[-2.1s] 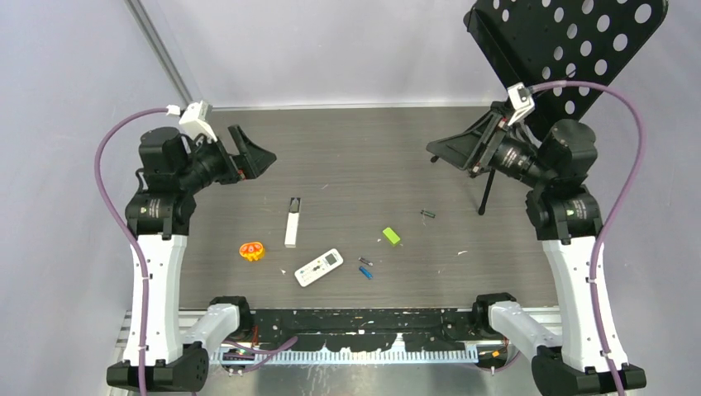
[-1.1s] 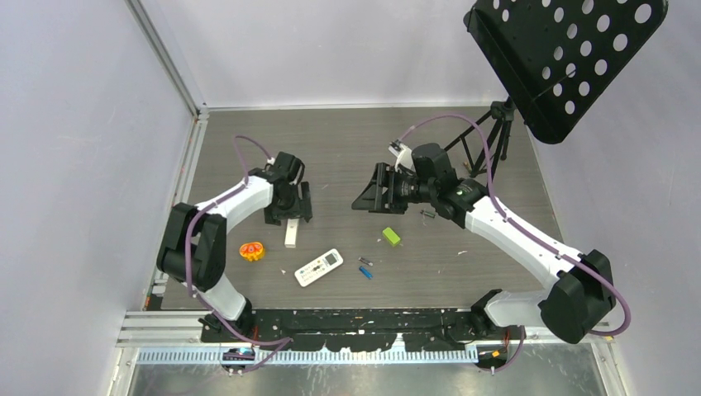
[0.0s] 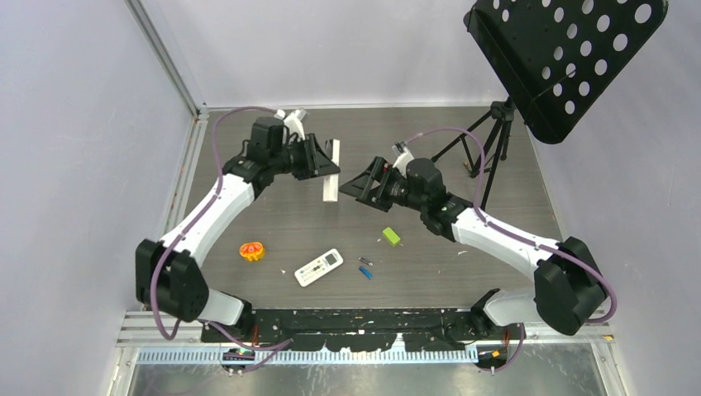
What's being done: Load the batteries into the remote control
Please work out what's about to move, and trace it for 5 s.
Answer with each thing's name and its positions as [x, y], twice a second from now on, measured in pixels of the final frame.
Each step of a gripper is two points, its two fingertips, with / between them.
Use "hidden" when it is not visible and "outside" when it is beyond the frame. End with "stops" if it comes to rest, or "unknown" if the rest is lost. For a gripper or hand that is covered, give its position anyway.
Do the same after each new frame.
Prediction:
slim white remote control: [331, 171] [345, 161] [348, 167] [349, 184] [345, 195] [344, 197] [338, 181] [324, 148] [322, 144] [320, 144] [318, 140]
white battery cover: [332, 172] [346, 162] [349, 168] [350, 185] [346, 196] [345, 198] [340, 182] [328, 149] [325, 146] [323, 145] [322, 141]
robot's left gripper: [332, 171]/[338, 170] [350, 155]/[352, 153] [326, 153]/[332, 158] [324, 152]/[325, 165] [339, 175]/[336, 187] [340, 186]/[338, 193] [337, 171]/[335, 178] [321, 134]/[318, 145] [317, 132]/[315, 144] [316, 130]/[314, 143] [315, 126]/[314, 138]
robot's right gripper: [341, 188]/[356, 197] [337, 178]/[339, 180] [345, 194]/[350, 191] [358, 213]/[363, 206] [354, 221]/[357, 214] [355, 225]/[357, 217] [348, 223]/[359, 205] [341, 181]/[347, 186] [341, 149]/[335, 157] [344, 145]/[338, 148] [345, 147]/[334, 154]

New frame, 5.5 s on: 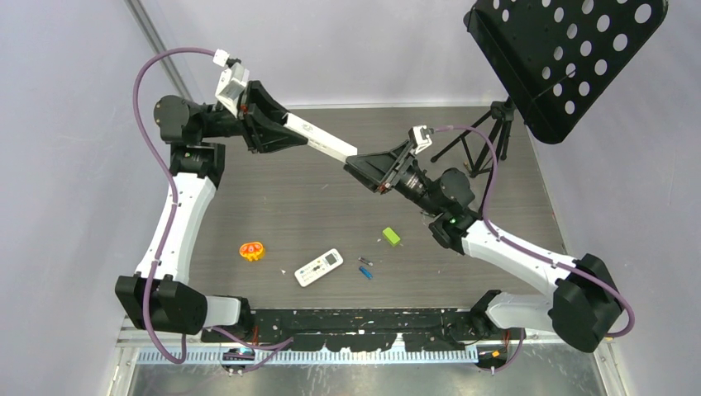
slim white remote control: [315, 137] [312, 142] [306, 147] [301, 152] [305, 155] [318, 160] [329, 168] [339, 178] [345, 180] [336, 169] [330, 171]
white battery cover: [320, 137] [316, 143] [314, 146] [340, 148] [368, 166] [375, 193] [375, 193] [375, 193] [375, 193] hidden hidden
robot's left gripper: [308, 126]/[307, 137] [307, 134]/[306, 145] [304, 135]/[302, 145] [294, 147]/[294, 152] [300, 147]/[302, 153] [311, 150]/[312, 157] [327, 158]/[326, 165] [338, 169]/[336, 176] [333, 142]/[341, 150] [327, 159]/[340, 151] [332, 164]/[336, 162]
robot's right gripper: [347, 158]/[345, 165] [344, 159]/[343, 164] [345, 161]/[345, 161] [365, 153]/[365, 153] [387, 174]/[387, 174] [383, 187]/[404, 199] [361, 198]/[374, 185] [353, 203]/[356, 196] [353, 200]/[358, 194] [336, 190]/[345, 185] [331, 193]/[354, 183]

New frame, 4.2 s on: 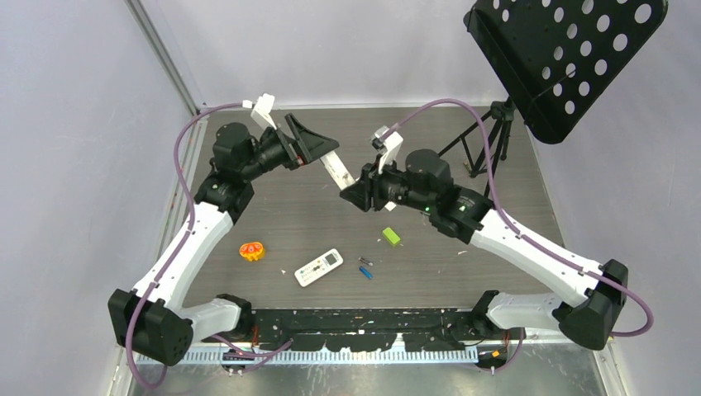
slim white remote control: [341, 175] [332, 164] [329, 177] [327, 190] [320, 191] [312, 189] [312, 189] [318, 190] [328, 186] stops
blue battery: [365, 272] [365, 272] [365, 272] [365, 272] [365, 272] [365, 272] hidden hidden hidden hidden [337, 197]
robot's left gripper: [323, 148]/[338, 142] [331, 161]/[336, 158] [331, 171]/[336, 170] [328, 185]/[333, 187] [315, 181]/[320, 182] [306, 180]/[312, 181] [303, 181]/[309, 181] [316, 182]/[321, 182] [330, 176]/[332, 176] stops
robot's right gripper: [343, 192]/[350, 186] [338, 188]/[347, 183] [344, 199]/[369, 191] [371, 238]/[382, 234] [360, 255]/[369, 250] [358, 269]/[363, 266] [361, 270]/[364, 268] [349, 235]/[351, 234] [334, 192]/[337, 190] stops

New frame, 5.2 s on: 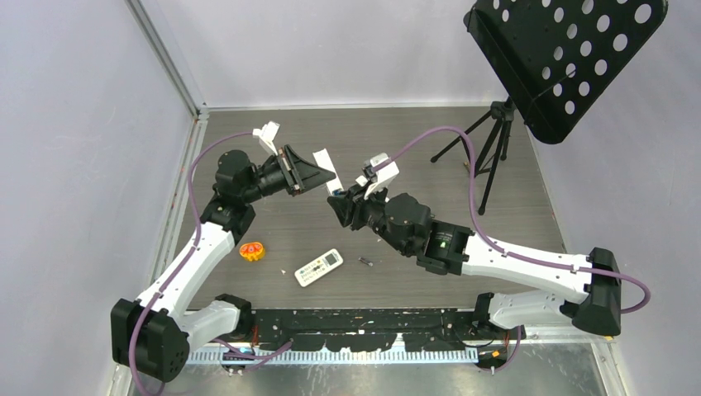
slim white remote control: [331, 183] [331, 173] [331, 165] [330, 161] [329, 160] [329, 161] [329, 163] [325, 174] [313, 198] [307, 202] [307, 202]
blue battery: [337, 197] [339, 189] [340, 183] hidden hidden hidden hidden [333, 191] [319, 213] [313, 218] [312, 217]
robot's left gripper: [332, 175]/[334, 174] [332, 168]/[334, 167] [329, 153]/[330, 151] [329, 151]/[329, 149] [330, 154]/[330, 152] [329, 154]/[329, 151] [329, 154]/[329, 151] [326, 166]/[328, 165] [310, 191]/[314, 190] [305, 195]/[310, 194] [303, 195]/[308, 194]
robot's right gripper: [330, 197]/[340, 192] [336, 189]/[359, 184] [349, 181]/[366, 195] [332, 170]/[345, 186] [330, 167]/[342, 183] [331, 168]/[337, 179] [330, 170]/[338, 184] [353, 188]/[367, 195] [361, 242]/[373, 239] [361, 260]/[373, 253] [363, 264]/[370, 259]

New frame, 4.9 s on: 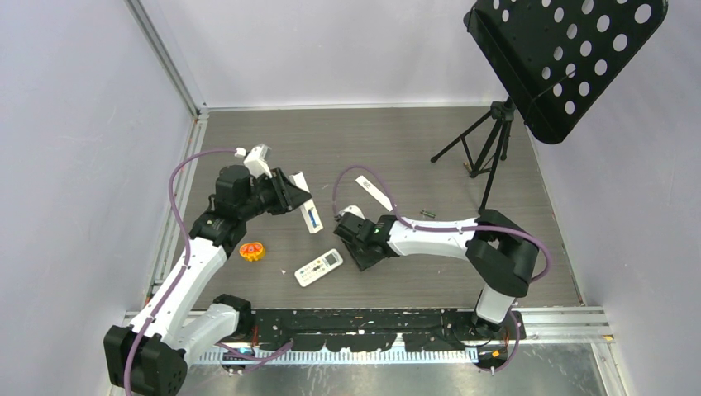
slim white remote control: [306, 202] [315, 199] [325, 198] [339, 200] [345, 202] [347, 203] [348, 202] [348, 196] [346, 188] [343, 183] [342, 182]
blue battery: [311, 218] [320, 215] [331, 213] [343, 216] [349, 217] [350, 218] [350, 219] hidden hidden [349, 192] [349, 192]
black battery: hidden hidden hidden hidden [355, 218] [355, 218] [356, 218] hidden hidden [353, 190] [353, 190]
robot's left gripper: [303, 195]/[308, 194] [308, 191]/[313, 190] [322, 191]/[325, 190] [338, 194]/[341, 193] [346, 196]/[348, 194] [349, 198]/[350, 195] [349, 197]/[350, 194] [350, 189]/[350, 185] [344, 182]/[343, 177] [342, 177]/[340, 172] [342, 175]/[340, 170]
robot's right gripper: [362, 264]/[370, 258] [365, 259]/[367, 258] [365, 230]/[367, 229] [367, 228]/[369, 226] [360, 224]/[363, 223] [359, 222]/[362, 221] [355, 219]/[363, 216] [343, 203]/[365, 203] [349, 189]/[366, 199] [355, 186]/[364, 198] [359, 186]/[361, 193]

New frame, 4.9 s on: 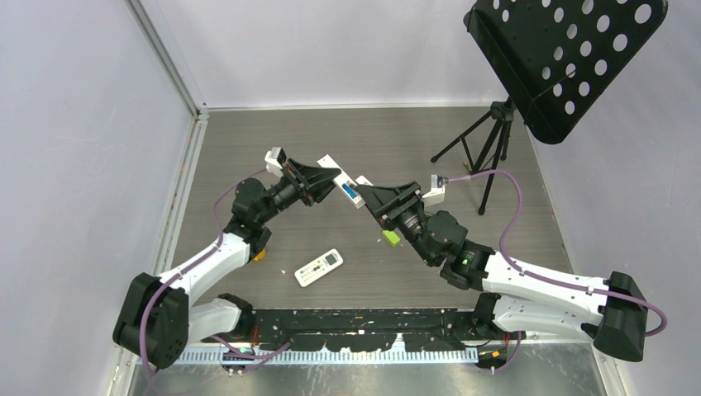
slim white remote control: [342, 182] [343, 183] [343, 185] [341, 195] [341, 204] [342, 212] stops
blue battery: [349, 191] [349, 193] [349, 195] [348, 208] [347, 216] [347, 222] [347, 226] hidden hidden hidden hidden
black battery: [353, 189] [353, 191] [353, 193] [352, 205] [351, 214] [351, 221] [350, 225] hidden hidden hidden hidden
robot's left gripper: [342, 175]/[340, 170] [343, 177]/[341, 172] [342, 177]/[341, 173] [339, 189]/[340, 186] [342, 205]/[345, 201] [342, 207]/[346, 204] [334, 211]/[343, 204] [328, 214]/[336, 209] [308, 213]/[319, 207] [302, 217]/[314, 209] [304, 218]/[316, 210]
robot's right gripper: [358, 186]/[362, 194] [355, 188]/[358, 194] [355, 188]/[357, 193] [357, 192]/[376, 198] [367, 202]/[394, 205] [362, 219]/[388, 218] [361, 221]/[386, 221] [355, 219]/[374, 219] [350, 204]/[359, 203] [346, 216]/[355, 214] [346, 217]/[352, 215]

